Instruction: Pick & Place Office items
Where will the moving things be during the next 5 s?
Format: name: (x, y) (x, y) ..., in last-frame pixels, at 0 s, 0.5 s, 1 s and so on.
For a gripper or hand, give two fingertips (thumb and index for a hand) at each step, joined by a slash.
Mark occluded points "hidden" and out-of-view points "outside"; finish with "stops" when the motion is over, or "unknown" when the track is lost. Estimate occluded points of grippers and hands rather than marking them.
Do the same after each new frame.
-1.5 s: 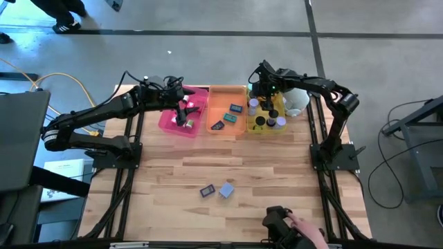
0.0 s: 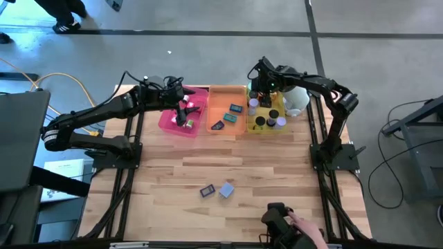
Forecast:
robot's right gripper: (259, 99)/(260, 88) (259, 100)/(260, 89) (258, 101)/(260, 91) (258, 100)/(259, 90) (258, 99)/(258, 88) (259, 102)/(259, 91) (260, 102)/(260, 92) (262, 100)/(261, 94) (264, 97)/(264, 90) (263, 92)/(263, 86) (261, 88)/(262, 81)

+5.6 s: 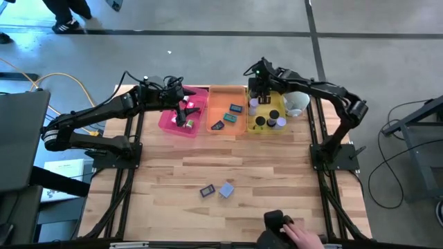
clear bottle with orange cap: hidden (258, 77) (246, 84) (241, 97) (234, 98) (231, 98) (229, 98) (229, 96) (229, 93) (228, 93) (224, 93)
robot's left gripper: (196, 94)/(200, 108) (199, 94)/(202, 108) (211, 94)/(211, 106) (222, 86)/(214, 92) (225, 90)/(214, 92) (224, 84)/(211, 85) (234, 92)/(222, 92) (232, 94)/(219, 94) (232, 96)/(218, 96) (232, 96)/(218, 97) (234, 96)/(221, 99)
robot's right gripper: (258, 87)/(258, 80) (257, 79)/(260, 70) (243, 83)/(247, 73) (245, 98)/(245, 86) (236, 101)/(236, 89) (235, 93)/(235, 81) (236, 96)/(235, 85) (236, 96)/(235, 84) (235, 91)/(235, 79) (235, 91)/(235, 80) (230, 90)/(230, 79)

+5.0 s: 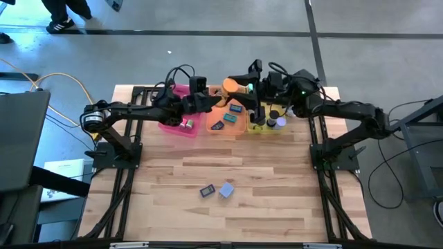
clear bottle with orange cap: (224, 93) (225, 92) (224, 91) (223, 93) (227, 99) (231, 105) (235, 110) (236, 110) (237, 109) (246, 114) (255, 119)
robot's left gripper: (234, 96)/(221, 99) (231, 95)/(217, 99) (228, 96)/(219, 98) (226, 98)/(217, 100) (223, 101)/(214, 102) (232, 108)/(226, 107) (235, 114)/(229, 113) (236, 114)/(231, 112) (236, 114)/(231, 112) (237, 112)/(228, 109) (228, 96)/(219, 96)
robot's right gripper: (230, 90)/(230, 79) (230, 89)/(230, 78) (231, 89)/(230, 78) (230, 93)/(229, 80) (238, 105)/(237, 83) (239, 115)/(243, 94) (240, 119)/(242, 98) (237, 116)/(239, 102) (237, 113)/(239, 102) (237, 120)/(238, 109) (253, 128)/(254, 119)

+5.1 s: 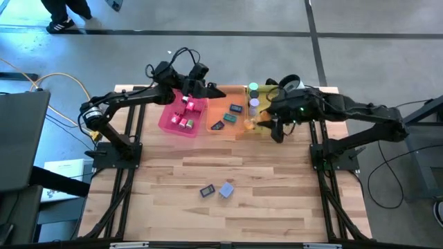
clear bottle with orange cap: (257, 120) (262, 112) (267, 104) (268, 101) (269, 99) (269, 98) hidden hidden hidden hidden (264, 103)
robot's left gripper: (225, 96)/(217, 96) (218, 103)/(210, 101) (220, 92)/(212, 93) (219, 69)/(209, 78) (221, 47)/(220, 59) (211, 62)/(214, 73) (213, 74)/(216, 87) (216, 85)/(218, 98) stops
robot's right gripper: (257, 123)/(259, 115) (265, 107)/(269, 101) (267, 101)/(271, 95) (268, 98)/(272, 93) (267, 98)/(272, 93) (265, 99)/(269, 94) (264, 102)/(268, 97) (263, 102)/(267, 97) (262, 101)/(265, 96) (263, 102)/(263, 96) (263, 105)/(263, 99)

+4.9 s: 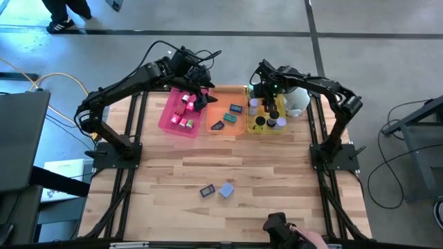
hand on the right: (297, 238)/(290, 227) (289, 229)/(288, 221) (292, 232)/(287, 216) outside outside outside outside outside outside outside outside
robot's left gripper: (215, 87)/(217, 100) (215, 87)/(217, 100) (214, 87)/(217, 99) (213, 85)/(216, 98) (204, 89)/(207, 106) (203, 127)/(204, 144) (196, 143)/(195, 161) (192, 152)/(190, 170) (197, 169)/(193, 185) (212, 184)/(212, 200) (209, 186)/(211, 201)
robot's right gripper: (262, 104)/(262, 97) (263, 105)/(262, 98) (264, 108)/(263, 94) (265, 100)/(264, 85) (262, 98)/(268, 82) (264, 125)/(263, 108) (267, 145)/(262, 129) (270, 156)/(265, 142) (274, 169)/(274, 155) (285, 173)/(284, 155) (291, 182)/(288, 163)

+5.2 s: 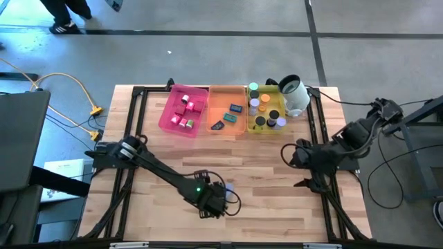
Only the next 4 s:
robot's left gripper: (207, 185)/(209, 200) (207, 183)/(211, 197) (207, 181)/(211, 195) (206, 181)/(210, 194) (206, 186)/(209, 192) (206, 186)/(209, 192) (212, 154)/(215, 160) (209, 109)/(213, 114) (215, 99)/(218, 103)
robot's right gripper: (294, 185)/(289, 166) (295, 189)/(290, 169) (295, 190)/(290, 170) (295, 190)/(290, 170) (295, 190)/(290, 170) (297, 192)/(291, 172) (292, 186)/(286, 166) (283, 163)/(281, 143) (278, 151)/(279, 132)

